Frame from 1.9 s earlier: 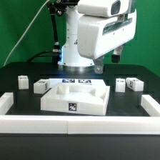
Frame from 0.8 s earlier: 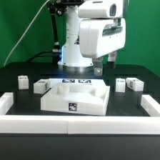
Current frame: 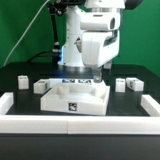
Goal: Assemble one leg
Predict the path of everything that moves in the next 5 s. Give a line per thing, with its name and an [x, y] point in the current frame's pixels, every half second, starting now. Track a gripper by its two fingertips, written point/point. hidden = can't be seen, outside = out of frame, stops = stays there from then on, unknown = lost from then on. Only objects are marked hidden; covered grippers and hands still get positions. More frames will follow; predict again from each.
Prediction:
white square tabletop: [76, 98] [76, 98] [76, 98] [76, 98] [76, 98] [76, 98] [76, 98] [75, 98] [74, 98] [80, 99] [90, 101]
gripper: [98, 82]/[105, 76] [88, 86]/[93, 78] [88, 87]/[93, 80] [86, 92]/[91, 86] [86, 95]/[92, 89] [86, 95]/[92, 89] [87, 94]/[90, 91] [89, 92]/[89, 92] [89, 92]/[89, 92] [89, 93]/[89, 93] [90, 93]/[90, 93]

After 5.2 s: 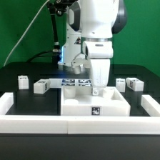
white square tabletop: [94, 101] [109, 104] [116, 107] stops
gripper: [95, 94]/[94, 94] [108, 97]/[108, 97] [116, 100]/[116, 100] [117, 102]/[115, 98] [118, 104]/[114, 97] [121, 92]/[117, 86] [123, 80]/[121, 76] [121, 79]/[128, 75] [126, 79]/[140, 77] [130, 79]/[149, 77] [132, 79]/[151, 77]

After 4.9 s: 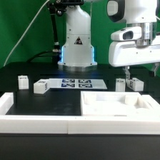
white table leg with tags: [135, 84] [135, 84] [135, 84] [135, 84] [135, 84] [135, 84] [135, 84] [136, 84] [135, 81] [135, 71] [132, 66]
gripper: [132, 79]/[151, 77] [133, 80]/[151, 78] [130, 80]/[148, 79] [130, 80]/[148, 79] [130, 83]/[148, 82] [130, 84]/[148, 83] [130, 86]/[144, 85] [133, 86]/[141, 85] [132, 78]/[140, 77] [132, 69]/[141, 69] [129, 67]/[138, 66]

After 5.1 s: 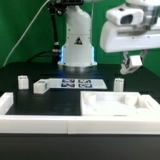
white table leg with tags: [132, 65] [132, 64] [134, 65] [137, 67] [140, 68] [142, 71] [143, 76] [144, 86] [147, 92] [149, 94] [149, 95]
gripper: [129, 63]/[138, 62] [129, 58]/[138, 58] [129, 56]/[139, 56] [132, 54]/[142, 53] [133, 59]/[145, 58] [138, 63]/[150, 63] [136, 67]/[148, 66] [137, 77]/[149, 77] [141, 84]/[153, 83] [144, 88]/[156, 87] [143, 89]/[156, 88]

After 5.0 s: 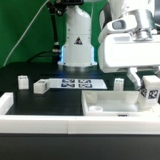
white table leg with tags: [149, 95] [148, 95] [148, 95] [148, 95] [148, 95] [148, 95] [148, 95] [148, 95] [146, 95] [144, 95] [146, 95]
gripper: [143, 89]/[156, 88] [136, 90]/outside [136, 90]/outside [134, 81]/[159, 79] [131, 85]/[157, 81] [133, 87]/[159, 81] [139, 85]/[154, 82] [143, 85]/[156, 83] [142, 85]/[156, 84] [138, 82]/[152, 83] [142, 82]/[153, 83]

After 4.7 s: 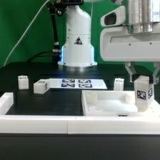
white table leg with tags: [144, 95] [147, 96] [149, 96] [149, 96] [150, 96] [150, 96] [148, 96] [148, 96] [147, 96] [148, 97] [149, 97]
gripper: [138, 82]/[151, 83] [145, 82]/[155, 84] [147, 82]/[157, 84] [137, 83]/outside [138, 84]/outside [133, 85]/outside [137, 85]/[159, 84] [142, 85]/[155, 84] [141, 86]/[155, 87] [143, 86]/[154, 88] [146, 85]/[154, 88]

